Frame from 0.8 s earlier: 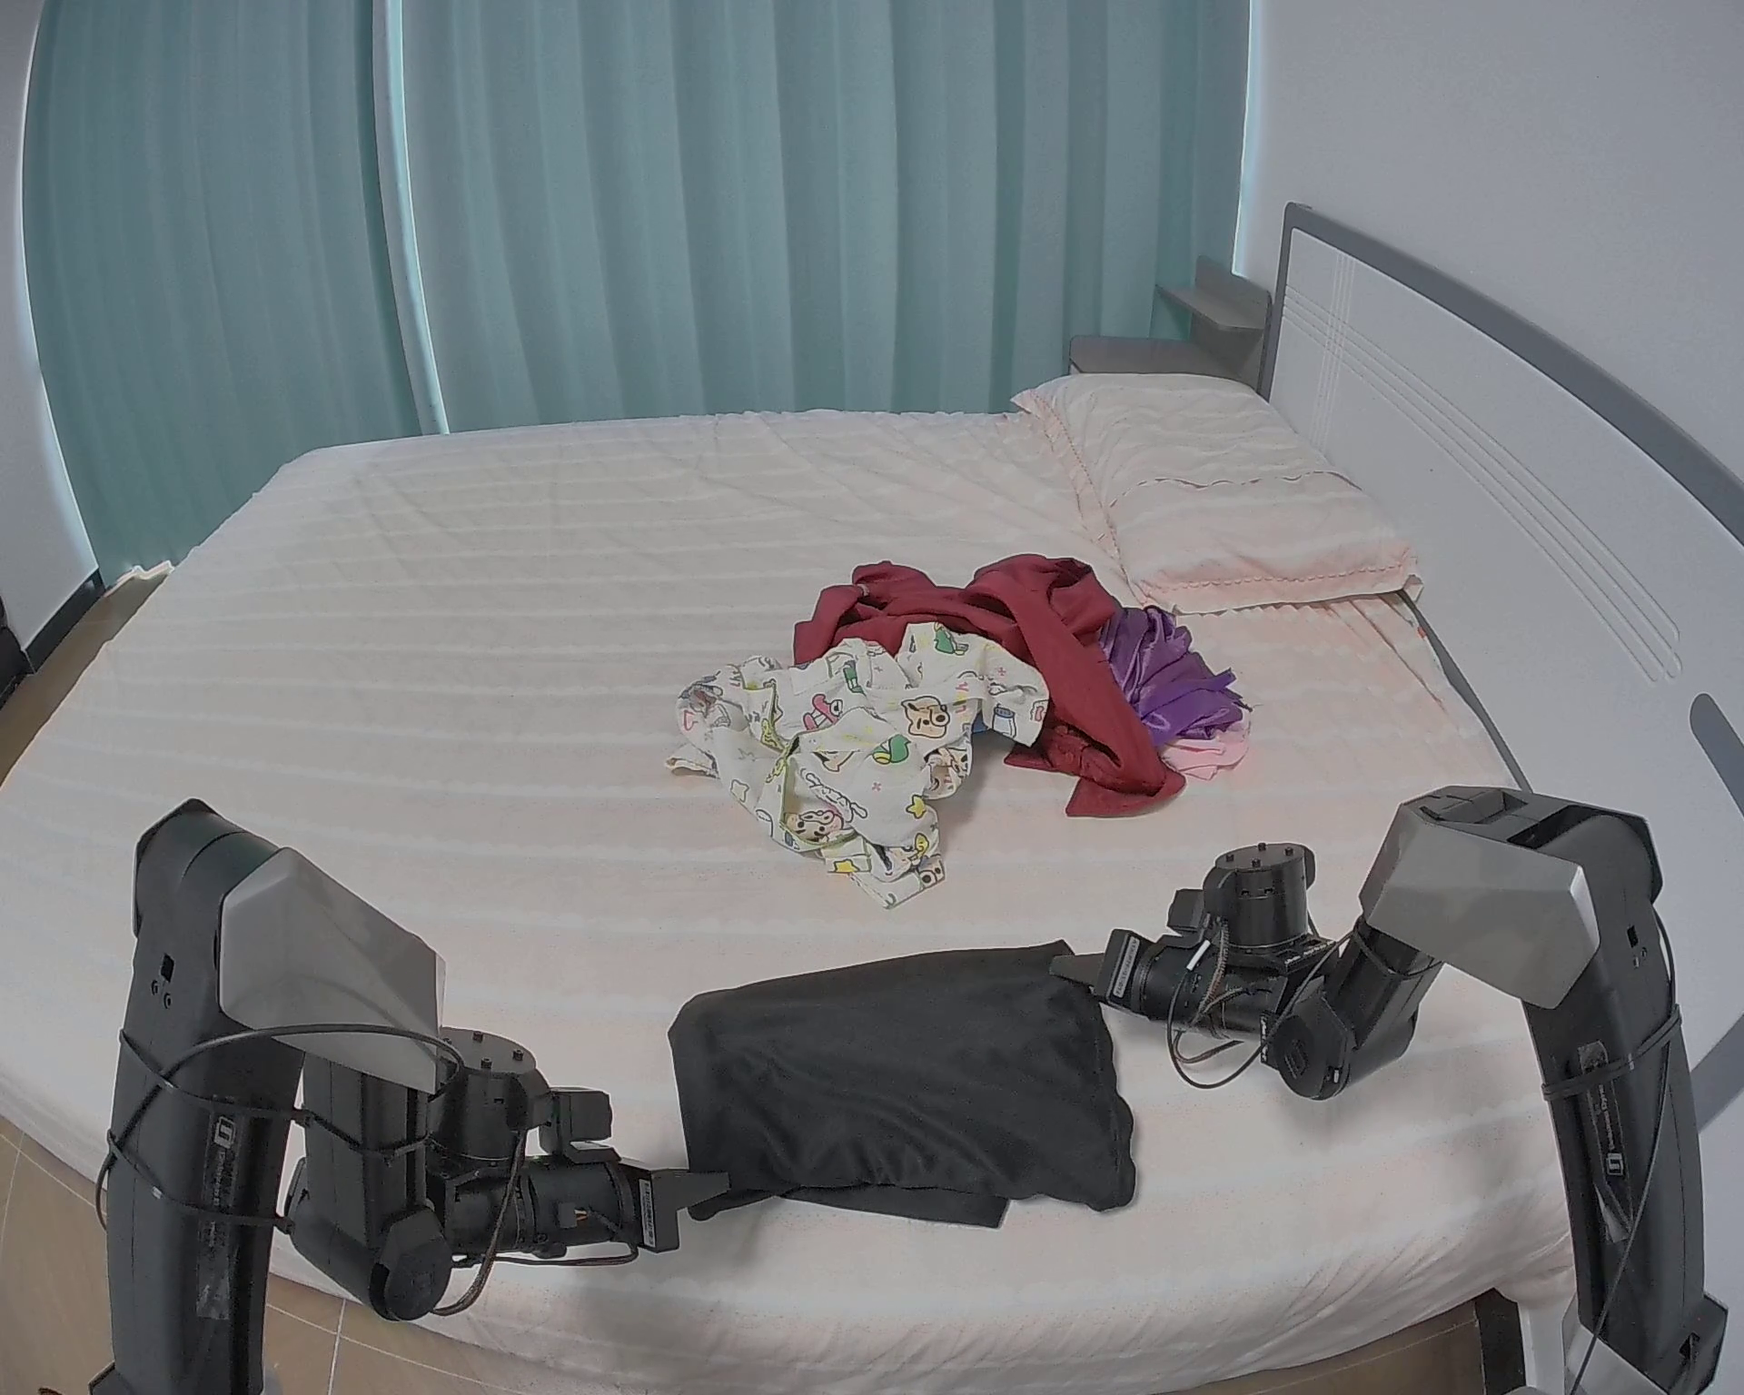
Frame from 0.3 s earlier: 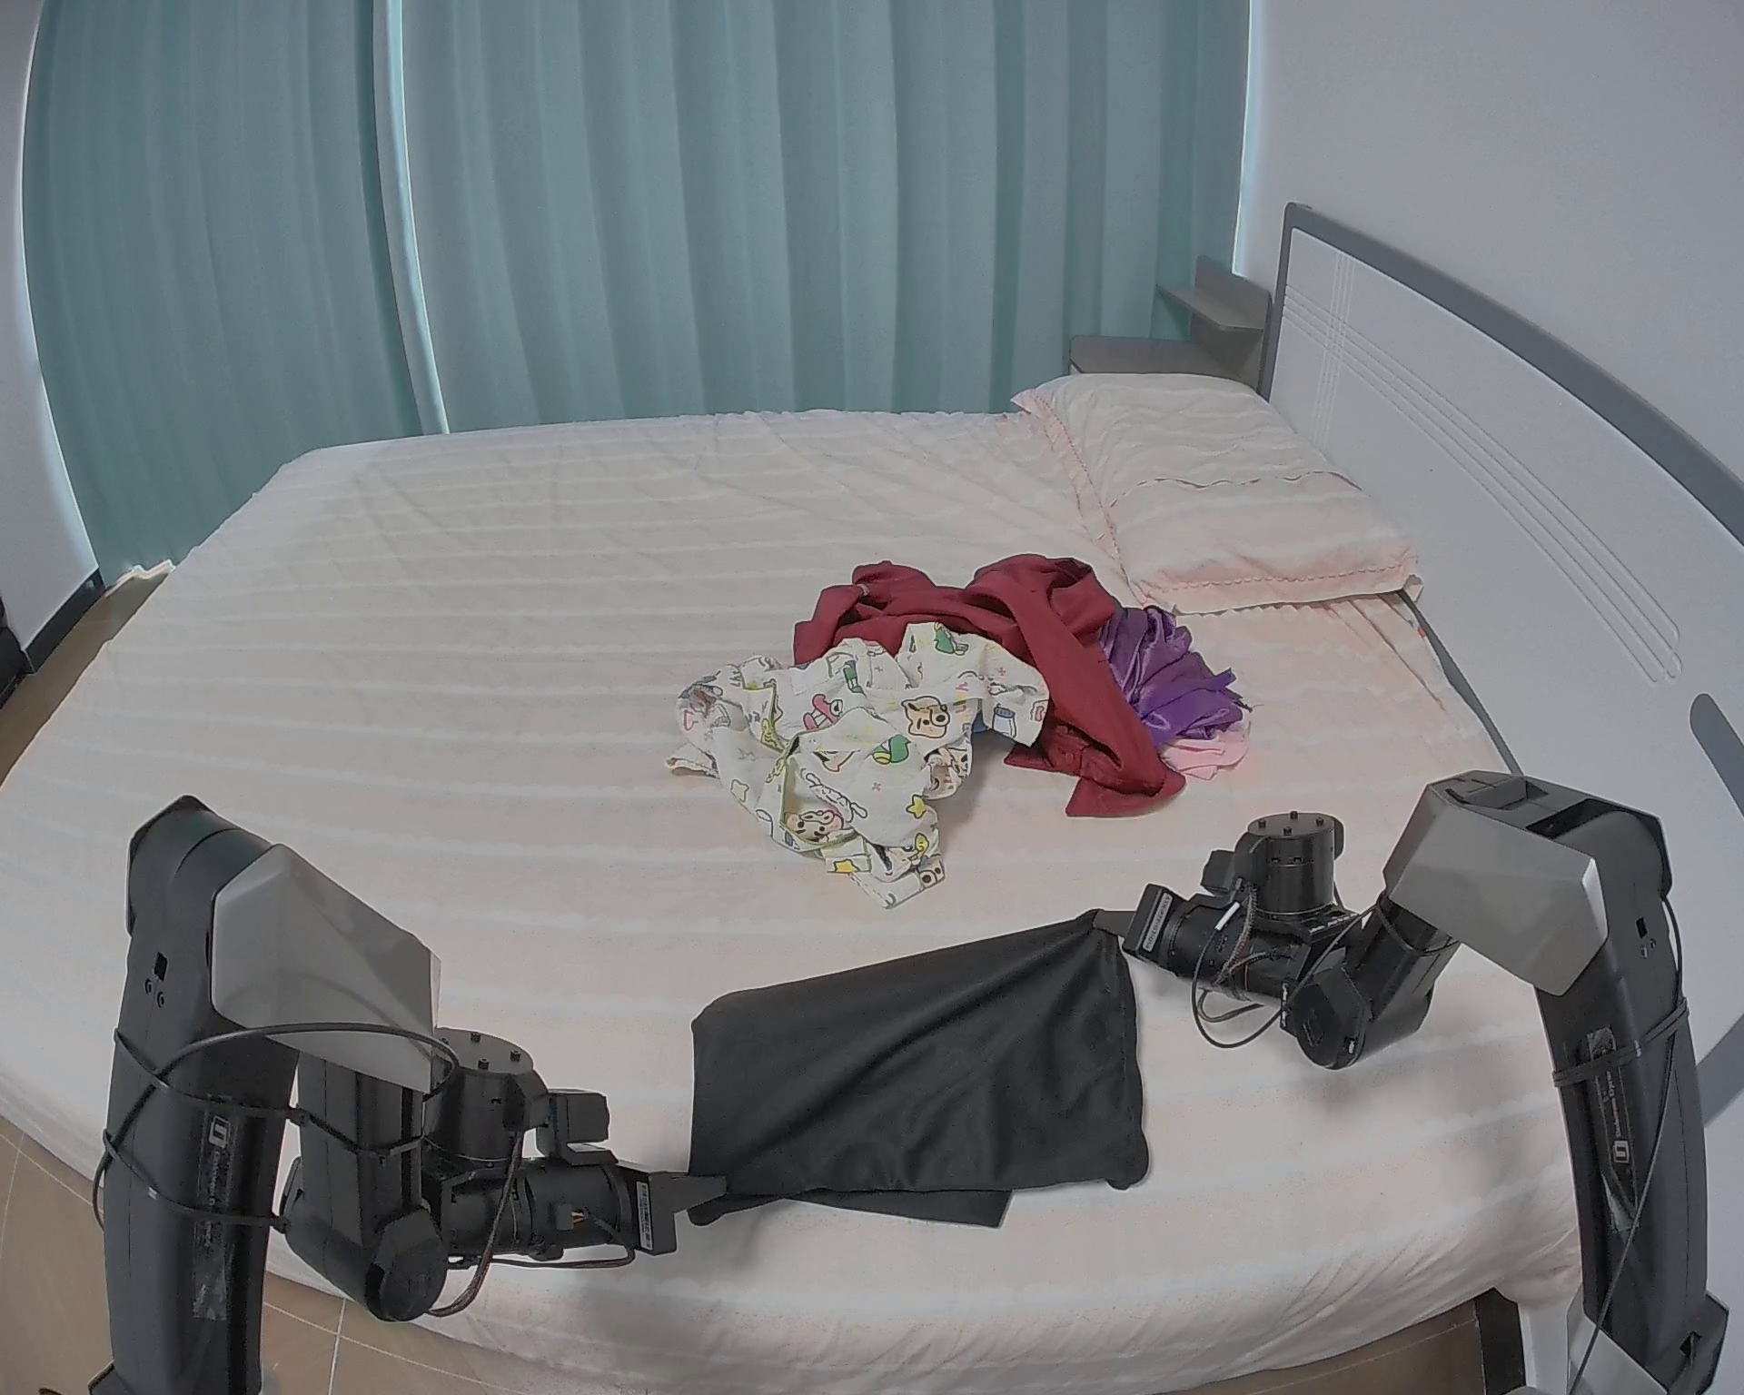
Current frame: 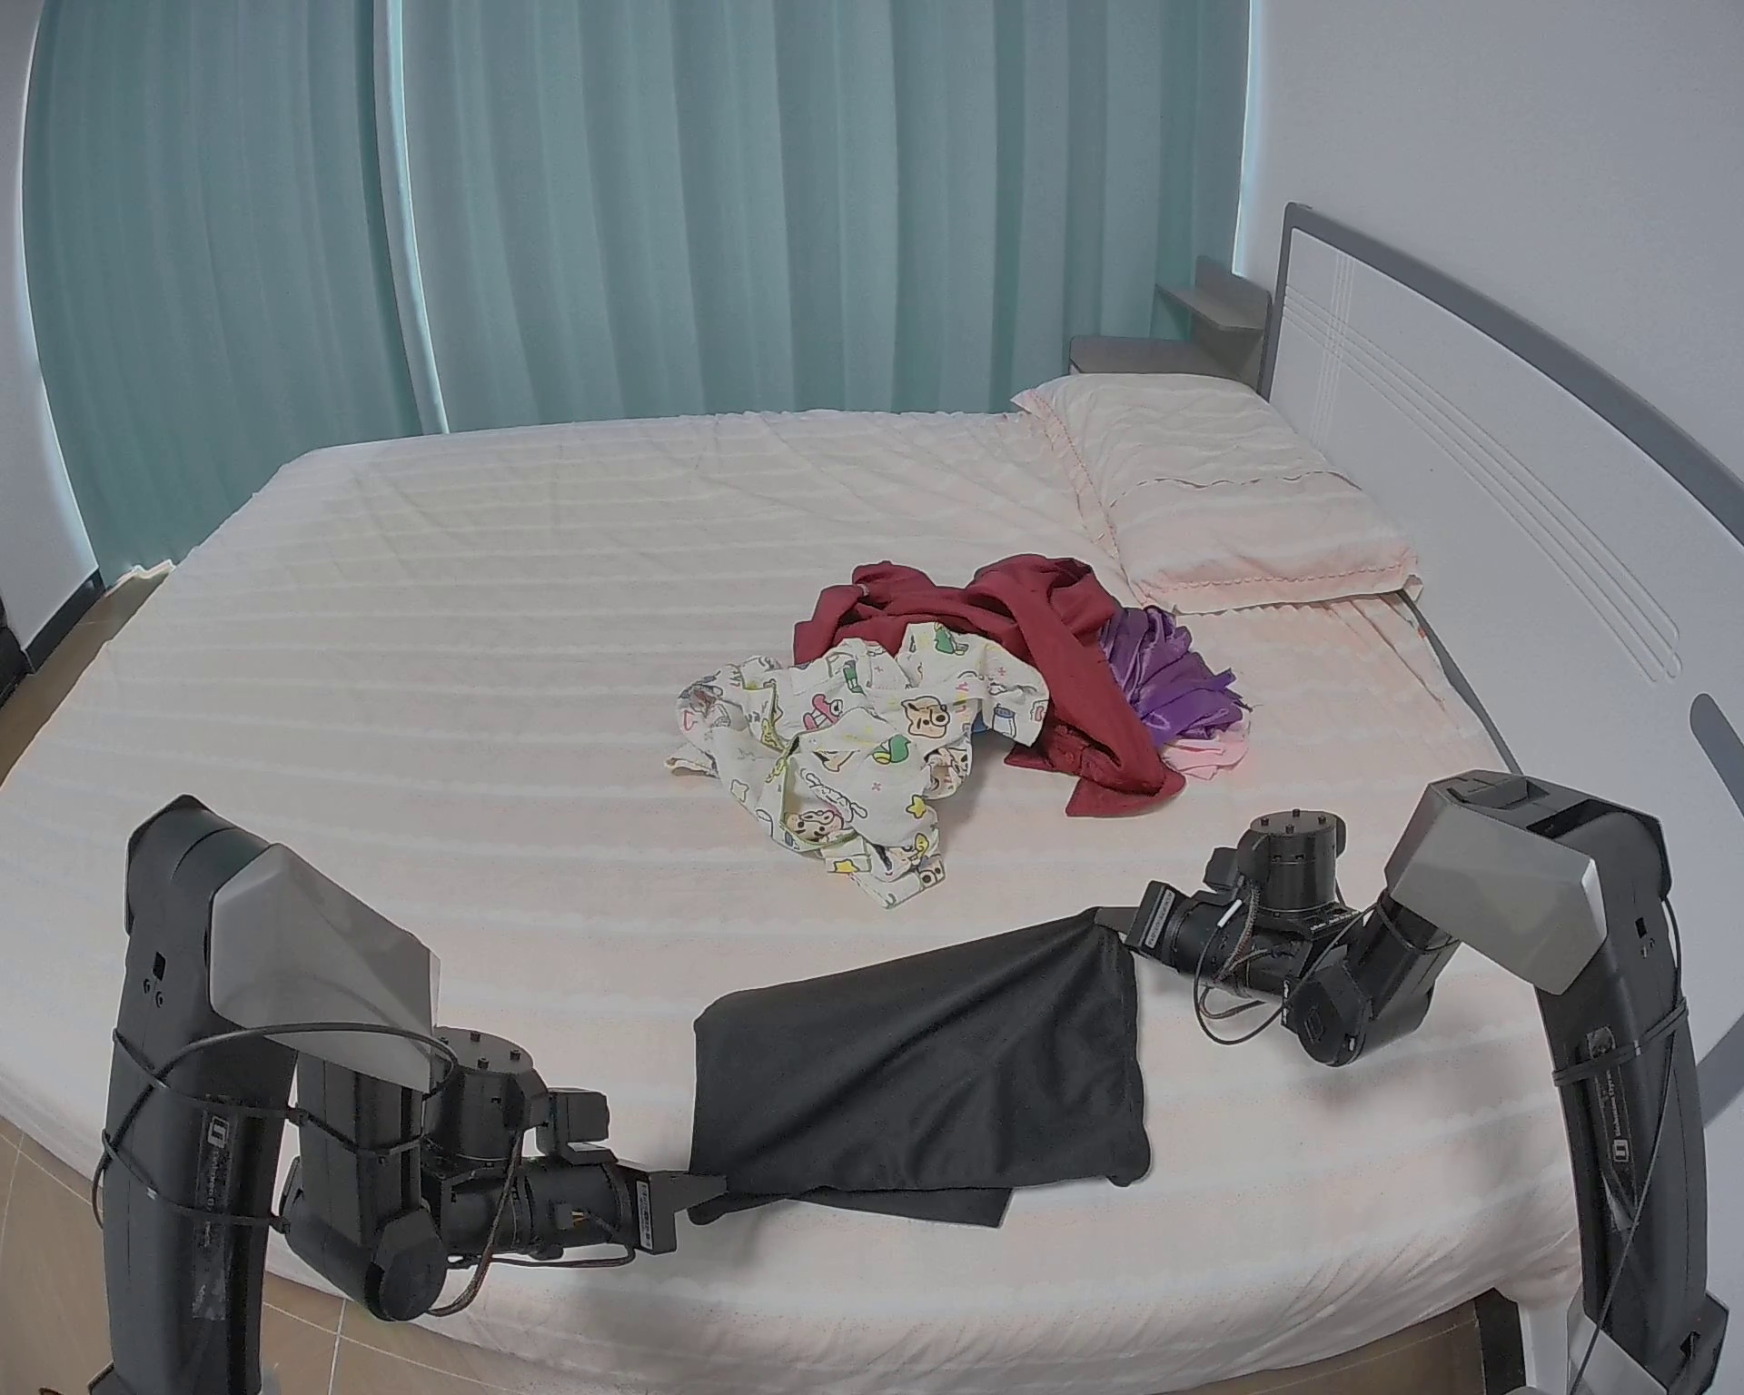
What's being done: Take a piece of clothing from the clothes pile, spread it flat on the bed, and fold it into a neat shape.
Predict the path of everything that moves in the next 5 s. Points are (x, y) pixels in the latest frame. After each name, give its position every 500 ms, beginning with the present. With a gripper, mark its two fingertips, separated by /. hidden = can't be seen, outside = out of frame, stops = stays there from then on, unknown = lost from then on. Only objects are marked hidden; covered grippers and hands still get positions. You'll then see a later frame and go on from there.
robot's left gripper: (712, 1179)/(719, 1181) (669, 1134)/(764, 1146) (666, 1026)/(765, 993) (703, 1009)/(755, 990) (716, 977)/(724, 974) (713, 982)/(722, 979) (707, 980)/(715, 977) (670, 995)/(751, 964) (628, 950)/(720, 907) (574, 795)/(673, 739) (466, 666)/(569, 585)
robot's right gripper: (1104, 911)/(1112, 915) (1092, 882)/(1161, 925) (1104, 886)/(1167, 937) (1103, 891)/(1165, 941) (1095, 992)/(1166, 1021) (1089, 1096)/(1167, 1093) (1147, 1116)/(1152, 1116) (1117, 1105)/(1176, 1095) (1161, 1008)/(1244, 1008) (1313, 829)/(1393, 861) (1408, 805)/(1484, 842)

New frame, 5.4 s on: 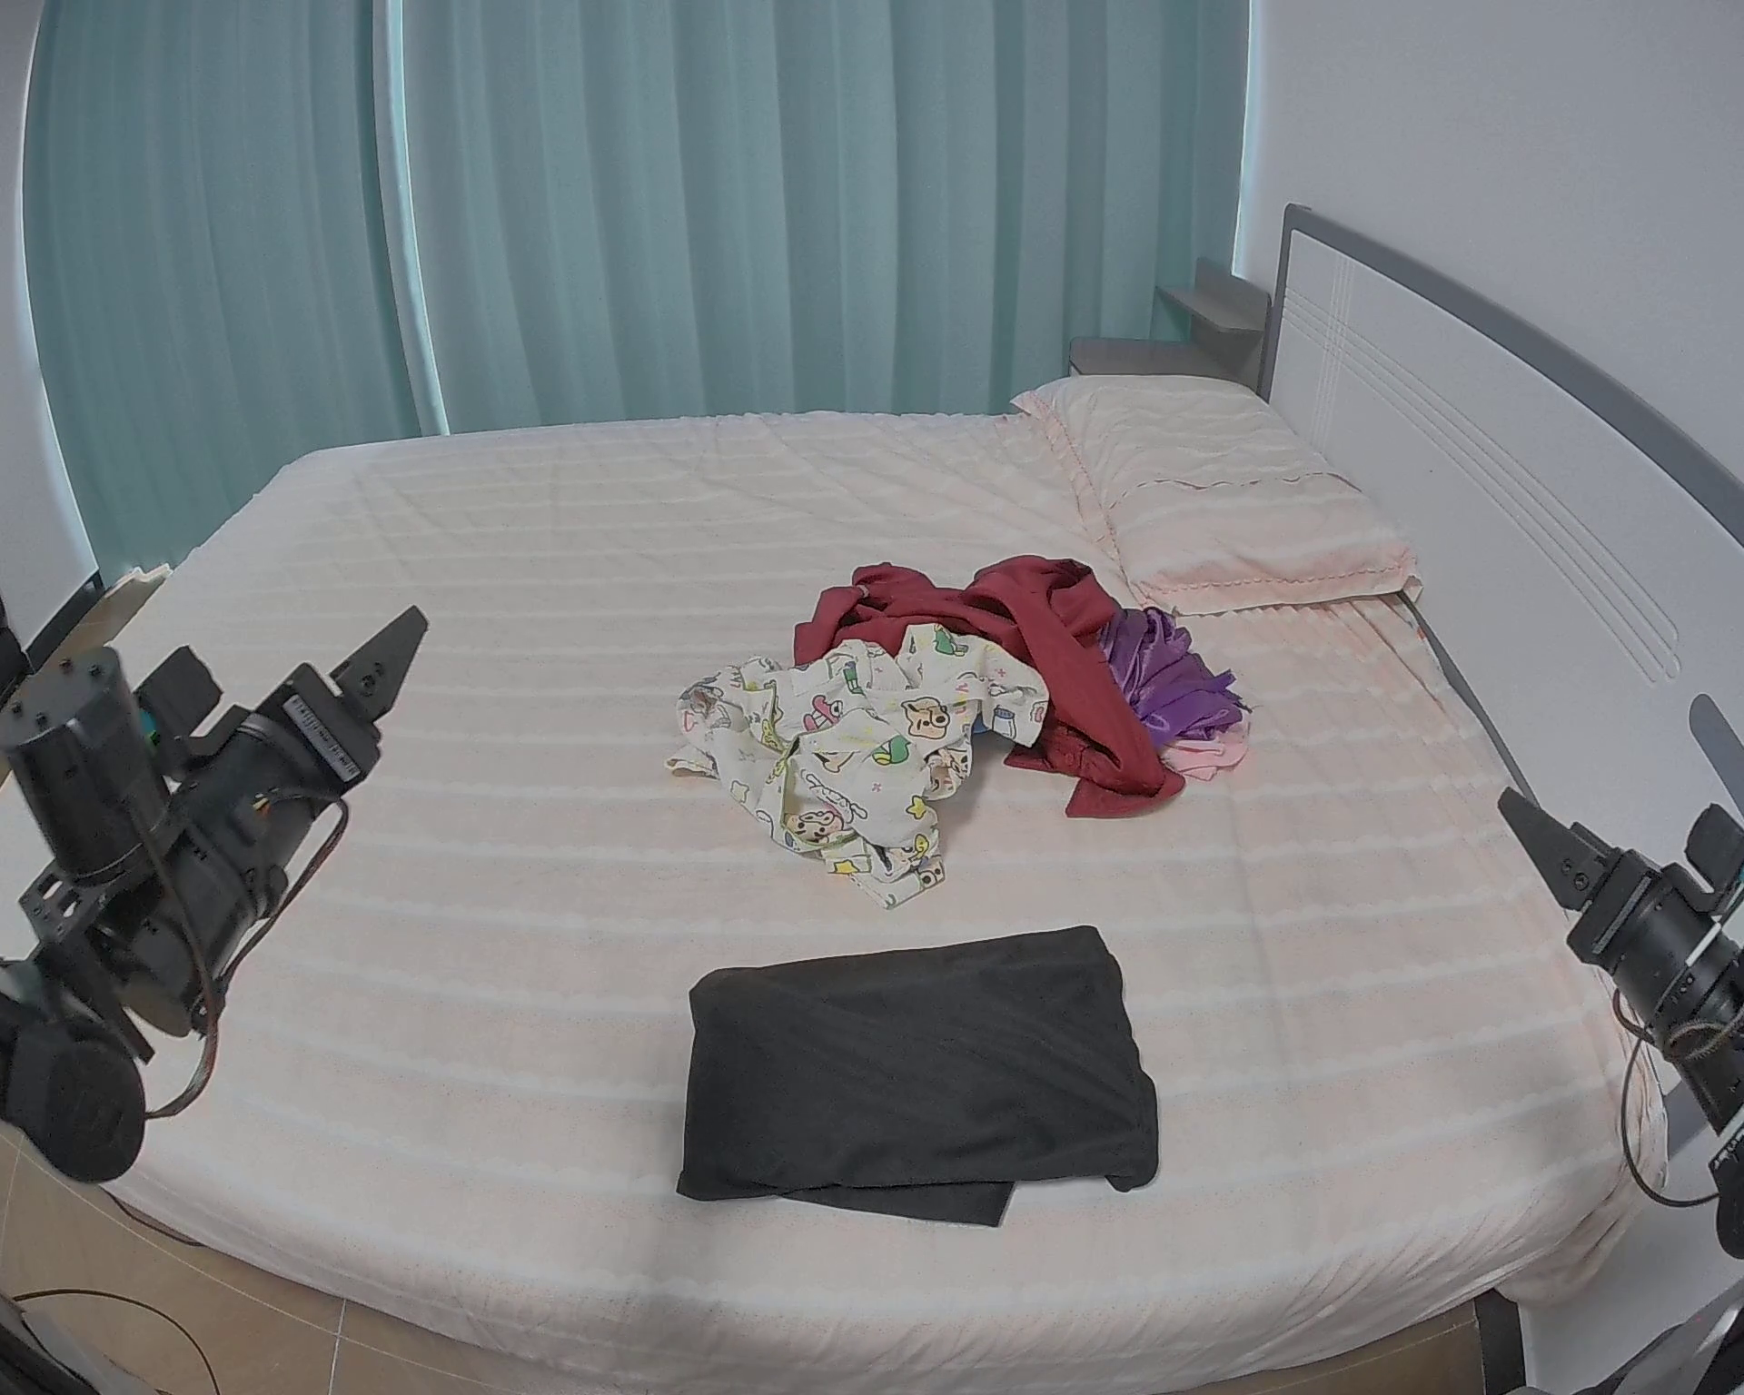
robot's left gripper: (311, 708)/(413, 623) (157, 795)/(249, 722) (16, 942)/(102, 921) outside/(90, 1112) (90, 1150)/(214, 1238) (79, 1148)/(194, 1219) (70, 1140)/(207, 1230) (43, 1138)/(163, 1192) (99, 1157)/(221, 1244) stops
robot's right gripper: (1512, 793)/(1576, 829) (1609, 962)/(1664, 964) (1655, 1113)/(1720, 1082) (1658, 1156)/(1741, 1120) (1635, 1184)/(1718, 1128) (1622, 1195)/(1708, 1130) (1630, 1189)/(1712, 1125) (1638, 1179)/(1722, 1118) (1643, 1173)/outside (1624, 1192)/(1718, 1117) (1643, 1172)/(1741, 1106)

